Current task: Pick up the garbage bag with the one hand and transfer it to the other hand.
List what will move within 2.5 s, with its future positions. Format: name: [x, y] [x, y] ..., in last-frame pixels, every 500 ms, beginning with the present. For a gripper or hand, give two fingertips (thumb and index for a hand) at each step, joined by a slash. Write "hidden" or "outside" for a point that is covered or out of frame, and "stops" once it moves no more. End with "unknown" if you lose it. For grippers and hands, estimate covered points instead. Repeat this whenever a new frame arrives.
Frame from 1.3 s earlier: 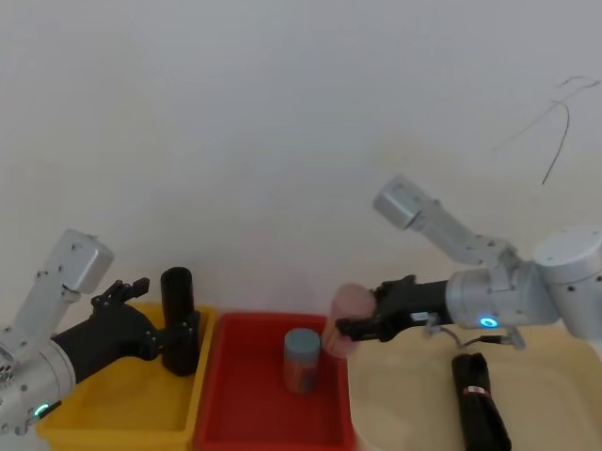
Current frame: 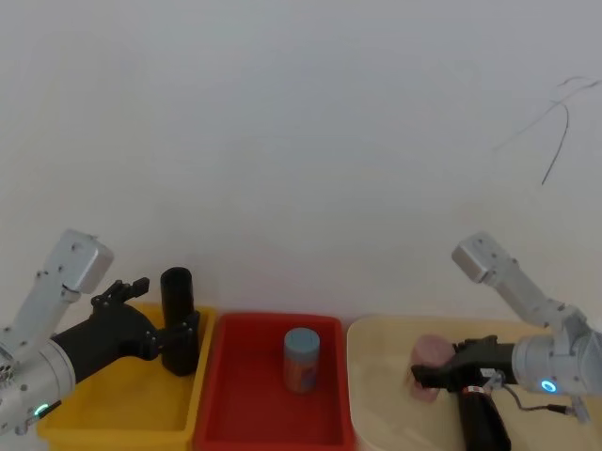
pink cylindrical container: [430, 368] [422, 392] [414, 415] [412, 421] stops
left robot hand: [197, 315]/[147, 282] [198, 313]/[148, 280] [199, 310]/[149, 278] [214, 298]/[165, 265] [238, 288]/[190, 256] [261, 290]/[215, 258]
right robot hand: [413, 370]/[444, 350] [410, 377]/[447, 353] [408, 385]/[450, 356] [413, 352]/[460, 325] [412, 324]/[465, 297] [402, 316]/[457, 288]
robot's left gripper: [148, 283]/[196, 317] [148, 283]/[196, 317] [149, 282]/[197, 316] [166, 267]/[213, 302] [192, 256]/[238, 290] [220, 260]/[264, 293]
robot's right gripper: [414, 370]/[442, 350] [407, 393]/[447, 362] [407, 393]/[447, 363] [411, 357]/[455, 328] [416, 324]/[465, 296] [402, 318]/[454, 289]

